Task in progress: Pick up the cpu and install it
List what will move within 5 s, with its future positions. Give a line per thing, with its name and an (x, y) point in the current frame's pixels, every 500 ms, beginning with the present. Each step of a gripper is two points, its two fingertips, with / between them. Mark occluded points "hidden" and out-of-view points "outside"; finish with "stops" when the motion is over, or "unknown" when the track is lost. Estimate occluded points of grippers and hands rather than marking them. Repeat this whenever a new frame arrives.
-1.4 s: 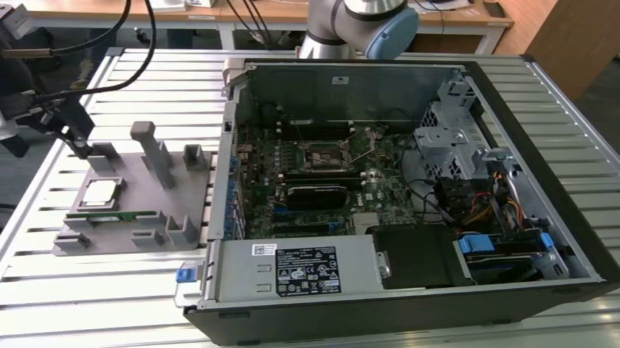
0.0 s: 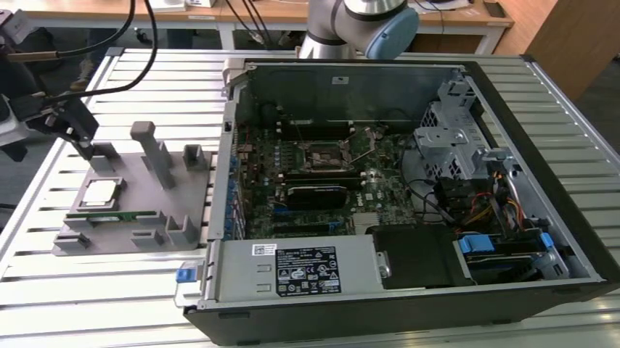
gripper: (91, 159)/(30, 160) (98, 160)/(38, 161) (100, 161)/(40, 163) (102, 163)/(43, 165) (105, 167)/(46, 168) (108, 168)/(51, 169) (111, 171)/(54, 172) (113, 174)/(57, 176) (113, 175)/(58, 177) stops

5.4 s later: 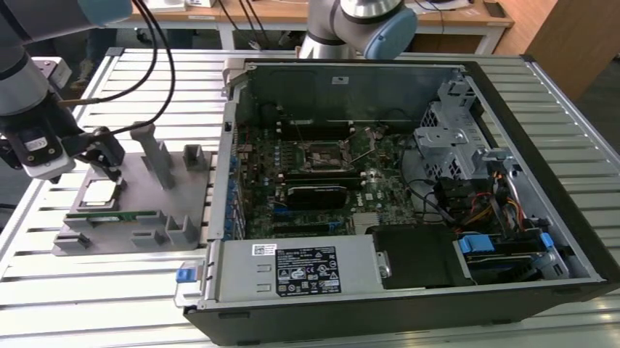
gripper: (116, 180)/(63, 182) (118, 182)/(67, 183) (121, 185)/(70, 185) (122, 188)/(73, 189) (123, 191)/(74, 191) (123, 193)/(77, 193) (121, 194)/(80, 194) (119, 195)/(82, 195) (121, 196)/(84, 196) (122, 196)/(85, 196) (118, 197)/(90, 197)

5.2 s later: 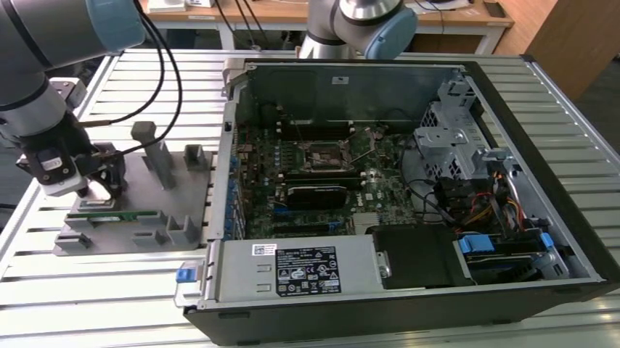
silver square CPU: (98, 191) (91, 185) (85, 178) (78, 169) (70, 160) (60, 150) (51, 140) (41, 128) (30, 115) (18, 101) (12, 92)
gripper: (117, 196)/(90, 196) (114, 192)/(86, 191) (108, 184)/(79, 184) (102, 176)/(72, 176) (95, 167)/(65, 167) (88, 157)/(56, 157) (81, 147)/(47, 146) (72, 135)/(38, 135) (64, 123)/(27, 123) (54, 110)/(16, 109) (45, 98)/(6, 97)

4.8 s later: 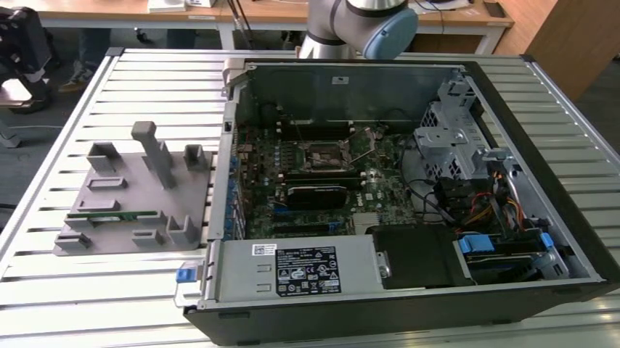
silver square CPU: (11, 93) (14, 92) (17, 91) (35, 91) (57, 91) (79, 91) (101, 91) (122, 91) (142, 91) (162, 91) (181, 91)
gripper: (48, 102)/(9, 101) (45, 98)/(6, 97) (49, 98)/(9, 97) (68, 98)/(29, 97) (88, 98)/(49, 98) (107, 99)/(69, 98) (130, 99)/(92, 98) (149, 99)/(112, 98) (168, 99)/(131, 98) (187, 99)/(150, 98) (205, 99)/(169, 98)

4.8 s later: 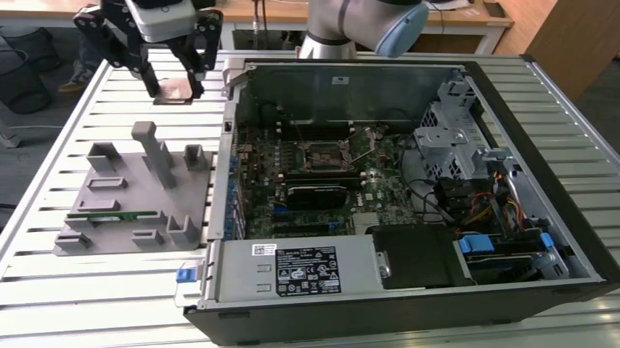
silver square CPU: (173, 91) (193, 91) (212, 91) (233, 91) (254, 91) (272, 91) (286, 91) (297, 91) (308, 91) (317, 91) (317, 91)
gripper: (198, 99)/(161, 98) (216, 99)/(180, 98) (234, 100)/(199, 98) (252, 100)/(217, 99) (270, 100)/(235, 99) (288, 100)/(253, 99) (304, 99)/(270, 98) (319, 99)/(285, 98) (332, 99)/(298, 98) stops

